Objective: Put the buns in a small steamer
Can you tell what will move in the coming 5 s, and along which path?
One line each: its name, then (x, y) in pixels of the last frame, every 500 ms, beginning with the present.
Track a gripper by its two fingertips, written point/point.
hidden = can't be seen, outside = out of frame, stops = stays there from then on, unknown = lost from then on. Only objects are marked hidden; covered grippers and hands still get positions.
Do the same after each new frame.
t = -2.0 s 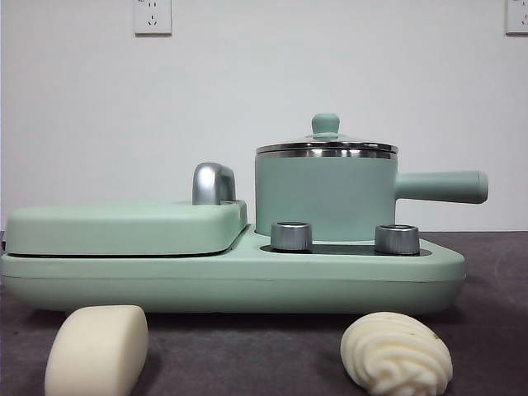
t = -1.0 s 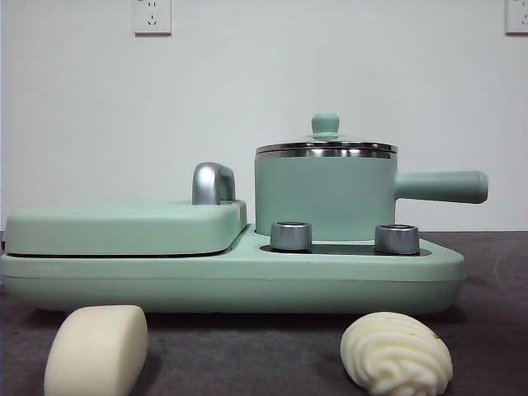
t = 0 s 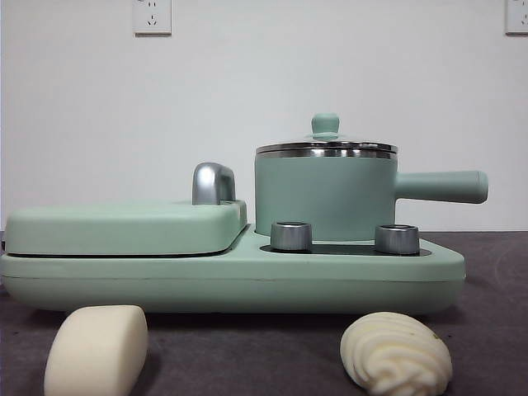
left gripper: outside outside (54, 3)/(58, 1) (58, 4)/(63, 1) (94, 8)/(103, 1) (200, 25)/(221, 9) (287, 63)/(313, 49) (323, 106)/(350, 97) (312, 130)/(348, 126) (326, 130)/(346, 128) (327, 129)/(345, 127)

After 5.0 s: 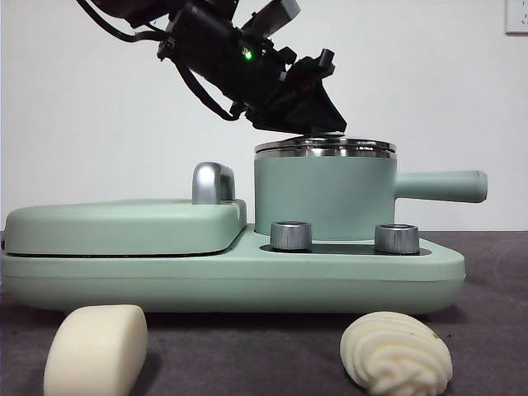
glass lid with green knob: (325, 137) (291, 91) (216, 52) (133, 37) (90, 17) (81, 16) stops
smooth white bun: (97, 355) (97, 355) (97, 355) (97, 355) (97, 355) (97, 355) (97, 351) (106, 306) (158, 185) (294, 85) (311, 113)
left gripper: (327, 129)/(345, 127) (290, 72)/(312, 71) (221, 23)/(239, 24) (145, 3)/(162, 5) outside outside outside outside outside outside outside
right gripper: outside outside outside (292, 0)/(309, 21) (199, 117)/(226, 122) (110, 256)/(147, 240) (71, 359)/(114, 333) (103, 334)/(132, 315) (151, 193)/(193, 186) (286, 81)/(327, 88) (304, 110)/(336, 112)

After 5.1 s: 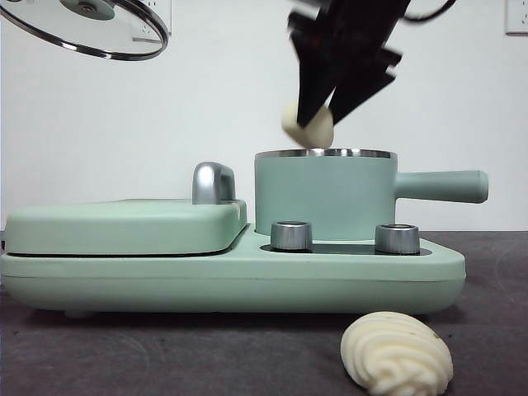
swirled white bun: (396, 356) (396, 356) (396, 356) (396, 356) (396, 356) (396, 356) (396, 357) (413, 280) (398, 123) (365, 85) (351, 163)
right gripper: (301, 125)/(330, 124) (300, 177)/(327, 176) (285, 144)/(317, 142) (284, 4)/(324, 32) (329, 58)/(363, 90) (372, 247)/(390, 233) (390, 352)/(402, 325) (408, 300)/(428, 282) (388, 124)/(421, 119) (353, 83)/(387, 82) (336, 164)/(364, 163)

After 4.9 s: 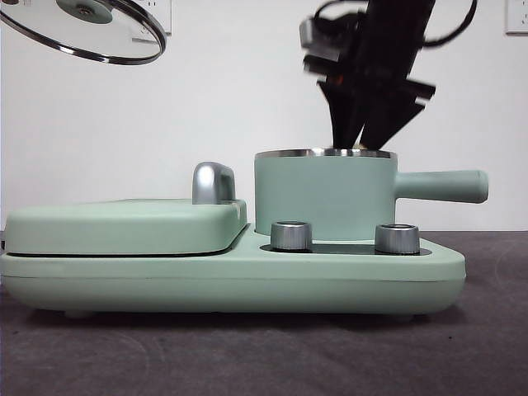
glass lid with green knob: (78, 21) (78, 21) (77, 21) (75, 26) (96, 28) (187, 49) (287, 79) (316, 116) (322, 131) (324, 136) (324, 139)
left gripper: outside outside outside outside outside (205, 24)/(224, 22) (288, 56)/(308, 55) (315, 101)/(335, 99) (322, 122)/(341, 120) (324, 127)/(343, 125) (324, 130)/(343, 128)
right gripper: (339, 163)/(365, 162) (315, 168)/(357, 168) (333, 0)/(379, 14) outside outside outside outside outside outside outside outside

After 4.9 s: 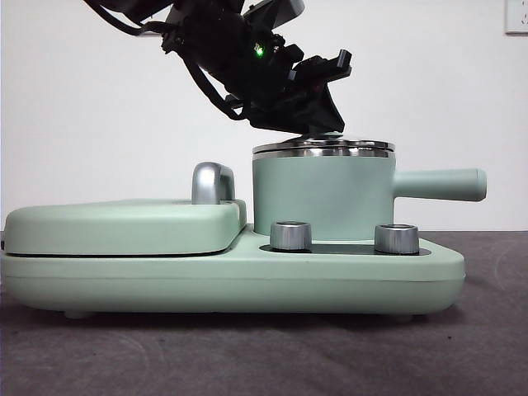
left gripper: (324, 130)/(342, 128) (325, 130)/(344, 128) (301, 113)/(336, 105) (242, 70)/(281, 50) (142, 73)/(181, 49) (71, 86)/(113, 61) (66, 86)/(80, 75) (69, 85)/(75, 78) outside outside outside
right gripper: outside outside outside outside (467, 10)/(515, 41) (417, 53)/(466, 78) (425, 70)/(440, 79) (427, 64)/(433, 71) stops

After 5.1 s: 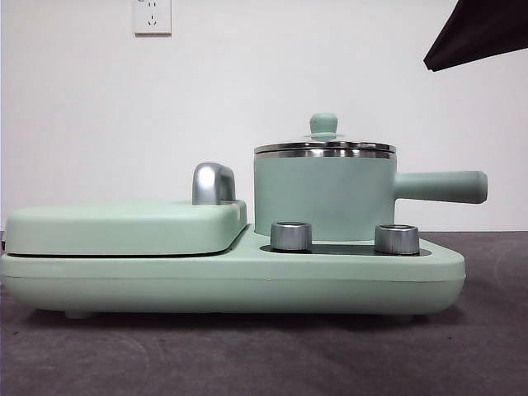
right gripper: (426, 62)/(431, 68) (426, 61)/(431, 67) (457, 42)/(462, 49) outside outside outside outside outside outside outside outside

